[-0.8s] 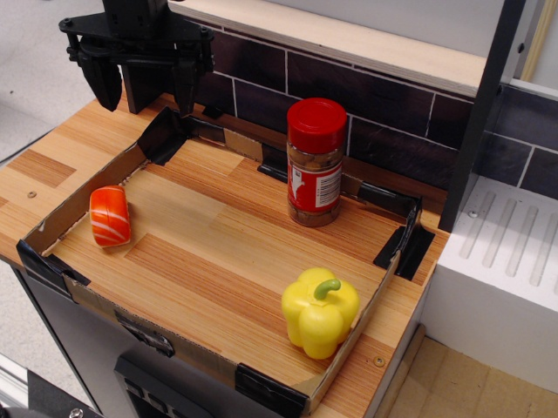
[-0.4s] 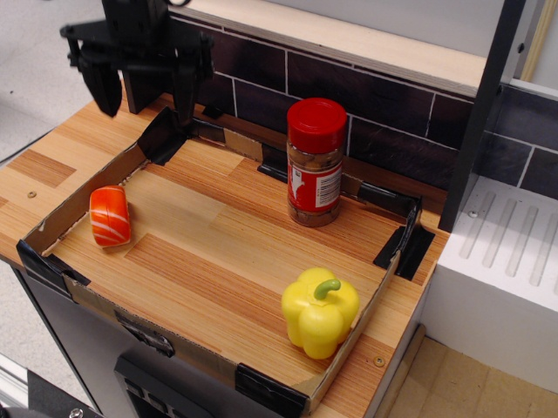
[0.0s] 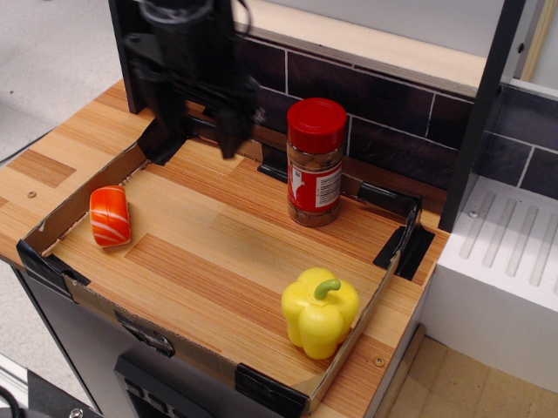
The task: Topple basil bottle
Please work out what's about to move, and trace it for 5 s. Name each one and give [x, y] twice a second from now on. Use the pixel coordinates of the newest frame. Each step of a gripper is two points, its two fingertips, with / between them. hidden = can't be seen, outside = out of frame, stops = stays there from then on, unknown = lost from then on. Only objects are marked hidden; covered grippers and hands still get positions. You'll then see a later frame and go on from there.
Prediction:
spice bottle with red cap: [315, 162] [315, 162] [318, 161] [319, 160] [319, 160] [318, 160] [306, 162] [302, 168] [345, 182] [355, 192] [323, 190]
black robot gripper: [173, 132]/[228, 158] [221, 119]/[275, 160] [254, 117]/[313, 153] [273, 122]/[337, 152] [279, 132]/[339, 159] [284, 135]/[340, 162] [281, 134]/[323, 166] [286, 136]/[310, 171] [332, 147]/[333, 180] [341, 157]/[335, 187] [290, 167]/[285, 199]

